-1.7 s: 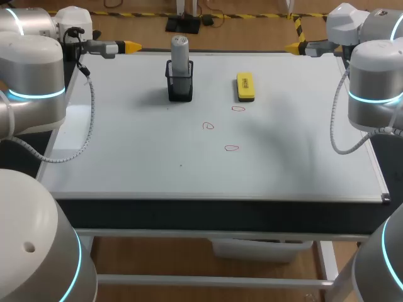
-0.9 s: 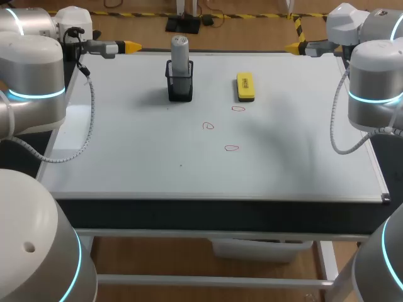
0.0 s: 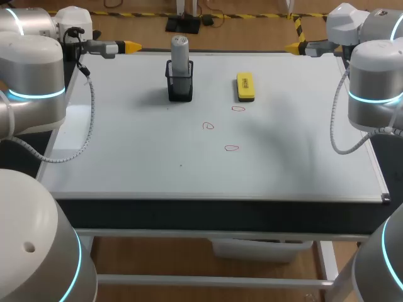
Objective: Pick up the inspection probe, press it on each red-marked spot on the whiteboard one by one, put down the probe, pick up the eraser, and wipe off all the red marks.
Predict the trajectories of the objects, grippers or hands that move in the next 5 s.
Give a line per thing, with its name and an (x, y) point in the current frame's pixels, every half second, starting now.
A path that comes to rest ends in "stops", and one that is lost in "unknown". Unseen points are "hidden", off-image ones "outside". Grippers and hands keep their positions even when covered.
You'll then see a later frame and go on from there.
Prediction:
gray cylindrical inspection probe: (180, 65) (180, 65) (180, 65) (180, 65) (180, 65) (180, 65) (180, 65) (180, 65) (182, 65) (181, 59) (179, 49)
robot's left gripper: (118, 39) (118, 39) (123, 40) (141, 45) (161, 49) (178, 52) (188, 53) (192, 53) (191, 53) (189, 51) (187, 35)

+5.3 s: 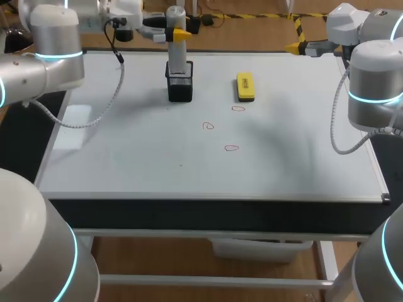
gray cylindrical inspection probe: (177, 40) (158, 42) (135, 58) (118, 72) (113, 76) stops
robot's left gripper: (186, 25) (166, 26) (141, 42) (123, 56) (119, 59) stops
robot's right gripper: (305, 34) (305, 34) (305, 34) (305, 34) (305, 34) (288, 41) (266, 51) (261, 50) (257, 51) (251, 69) (251, 74)

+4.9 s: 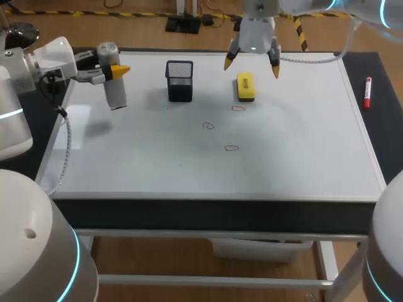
yellow whiteboard eraser: (246, 87) (246, 87) (246, 87) (246, 87) (246, 87) (246, 87) (247, 85) (256, 78) (281, 75) (303, 78) (319, 84)
robot's right gripper: (252, 73) (247, 80) (246, 84) (249, 85) (247, 86) (247, 84) (248, 84) (258, 76) (285, 70) (308, 73) (323, 84)

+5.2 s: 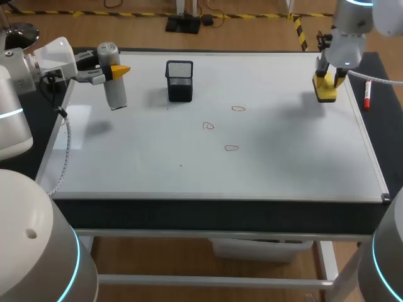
gray cylindrical inspection probe: (113, 76) (131, 79) (150, 81) (169, 85) (190, 93) (201, 94) (206, 97) (206, 98) (207, 99) (207, 98) (189, 95)
robot's left gripper: (119, 59) (119, 59) (144, 56) (178, 69) (198, 77) (210, 80) (215, 83) (215, 85) (216, 85) (216, 85) (204, 80)

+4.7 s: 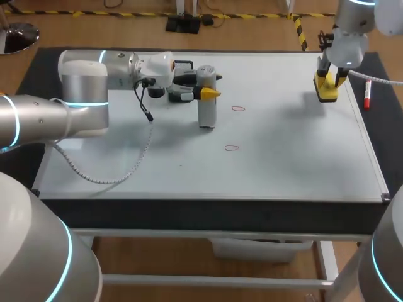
gray cylindrical inspection probe: (207, 97) (177, 94) (149, 92) (134, 94) (119, 96) (110, 97) stops
yellow whiteboard eraser: (326, 87) (326, 87) (323, 87) (309, 90) (294, 92) (270, 100) (233, 114) (211, 122) (203, 126) (203, 127) (210, 123)
robot's left gripper: (216, 83) (190, 79) (154, 78) (122, 80) (117, 82) stops
robot's right gripper: (329, 84) (329, 84) (329, 84) (329, 84) (316, 82) (272, 100) (236, 111) (213, 118) (204, 123) (205, 125) (213, 121)

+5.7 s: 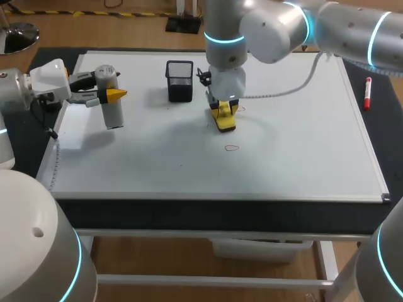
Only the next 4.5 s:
gray cylindrical inspection probe: (110, 97) (110, 97) (110, 97) (110, 97) (110, 97) (117, 98) (152, 103) (177, 95) (204, 89) (225, 83)
yellow whiteboard eraser: (222, 116) (237, 98) (281, 84) (312, 77) (322, 77) stops
robot's left gripper: (117, 82) (117, 82) (117, 82) (117, 82) (117, 82) (123, 84) (160, 88) (188, 80) (214, 75) (233, 68)
robot's right gripper: (225, 113) (240, 95) (284, 81) (316, 75) (324, 75) stops

